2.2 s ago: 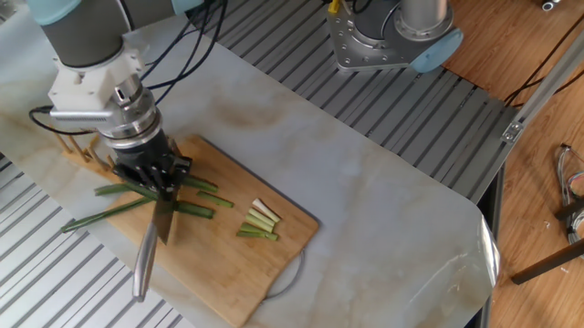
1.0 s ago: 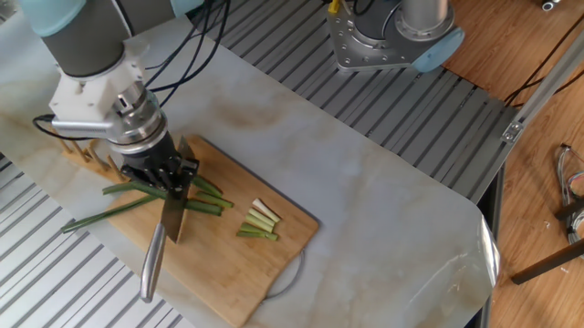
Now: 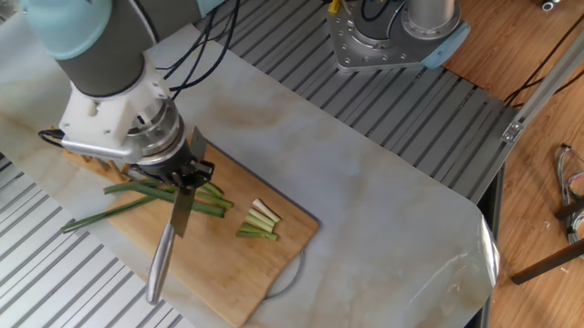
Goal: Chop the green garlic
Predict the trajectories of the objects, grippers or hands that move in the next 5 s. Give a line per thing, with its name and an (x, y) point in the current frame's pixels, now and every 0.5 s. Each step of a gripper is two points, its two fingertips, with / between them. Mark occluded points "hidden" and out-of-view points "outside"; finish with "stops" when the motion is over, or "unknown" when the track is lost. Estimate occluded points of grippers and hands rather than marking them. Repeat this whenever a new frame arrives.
steel cleaver: (179, 208) (166, 215) (160, 230) (159, 234) (164, 226) (170, 223) (173, 217) stops
gripper: (189, 189)/(188, 189) (178, 197)/(177, 196) (170, 212)/(170, 211) (170, 213)/(169, 212) (174, 205)/(173, 205) (180, 203)/(179, 203) (182, 199)/(182, 199) stops

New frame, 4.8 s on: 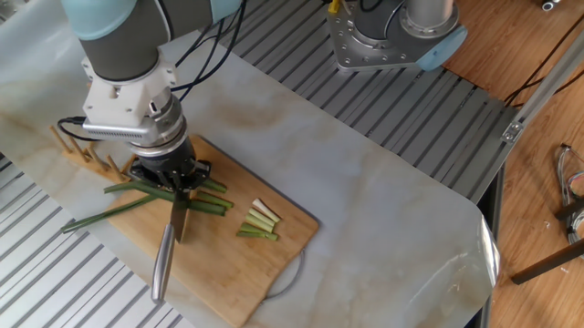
steel cleaver: (177, 212) (176, 216) (172, 217) (172, 217) (166, 218) (165, 223) (165, 226) (164, 226) (164, 223) (164, 218) (164, 215)
dark green garlic piece: (207, 208) (206, 209) (202, 210) (201, 210) (198, 212) (196, 212) (196, 213) (196, 214) (196, 211) (198, 207) (198, 205)
gripper: (185, 195)/(184, 195) (182, 198)/(181, 198) (178, 198)/(178, 198) (176, 200)/(175, 200) (174, 199)/(173, 199) (173, 206)/(172, 206) (175, 208)/(174, 208) (176, 205)/(176, 205) (179, 200)/(178, 200) (181, 194)/(180, 194) (179, 188)/(179, 188)

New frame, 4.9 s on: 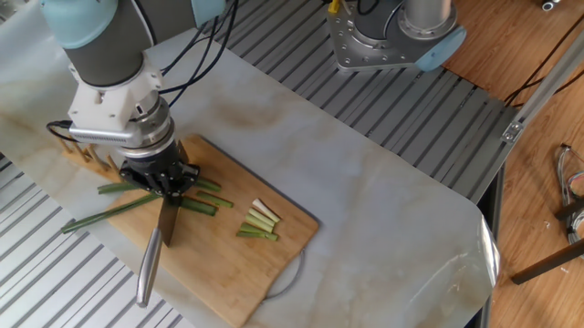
long green garlic stalk: (141, 200) (141, 200) (139, 201) (137, 202) (138, 202) (137, 202) (137, 201) (137, 201) (137, 201) (137, 201) (126, 207)
thick green garlic stalk: (157, 196) (158, 193) (156, 191) (151, 191) (151, 191) (150, 190) (150, 189) (150, 189) (150, 189) (150, 189) (135, 187)
dark green garlic piece: (198, 206) (199, 201) (197, 199) (192, 200) (192, 201) (191, 199) (191, 195) (191, 195) (191, 196) (192, 197) (202, 203)
gripper: (180, 190)/(179, 190) (179, 182)/(178, 182) (177, 190)/(176, 190) (168, 193)/(167, 193) (170, 205)/(169, 205) (169, 197)/(168, 197) (167, 191)/(166, 191) (169, 192)/(168, 192) (171, 190)/(170, 190) (173, 193)/(173, 193) (179, 196)/(178, 196)

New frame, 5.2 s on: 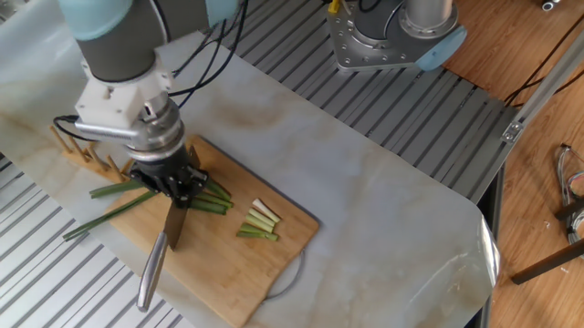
gripper: (183, 201)/(182, 201) (187, 206)/(186, 206) (186, 192)/(186, 192) (189, 191)/(188, 190) (188, 189)/(187, 189) (186, 191)/(185, 191) (181, 202)/(181, 202) (179, 210)/(179, 210) (177, 202)/(176, 202) stops

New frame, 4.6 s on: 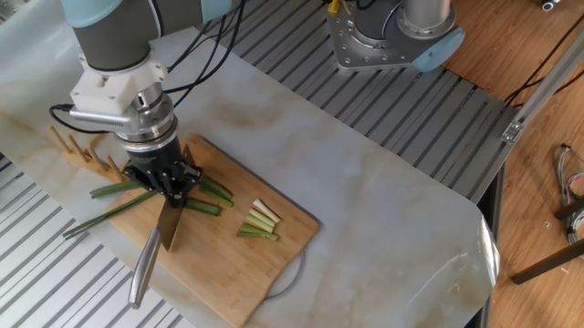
steel cleaver: (166, 220) (165, 220) (168, 211) (165, 216) (162, 221) (158, 227) (153, 233) (150, 236) (150, 231) (150, 225) (151, 221)
gripper: (178, 203)/(177, 203) (176, 199)/(176, 199) (175, 194)/(175, 194) (175, 195)/(174, 194) (175, 203)/(174, 203) (172, 210)/(171, 210) (169, 216)/(169, 216) (166, 218)/(165, 218) (161, 215)/(160, 215) (165, 211)/(164, 210) (167, 205)/(167, 205)

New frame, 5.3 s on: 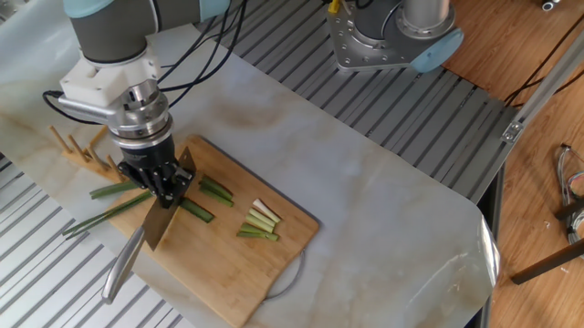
steel cleaver: (152, 220) (153, 220) (154, 221) (146, 224) (142, 229) (142, 231) (140, 226) (138, 221) (136, 218) stops
dark green garlic piece: (197, 210) (197, 210) (197, 210) (191, 214) (189, 216) (188, 215) stops
gripper: (168, 203)/(168, 203) (170, 200)/(169, 200) (165, 209)/(164, 209) (162, 211)/(161, 211) (159, 211)/(159, 211) (159, 213)/(159, 213) (158, 212)/(157, 212) (153, 208)/(153, 207) (154, 203)/(153, 203) (154, 207)/(153, 207) (155, 199)/(155, 199)

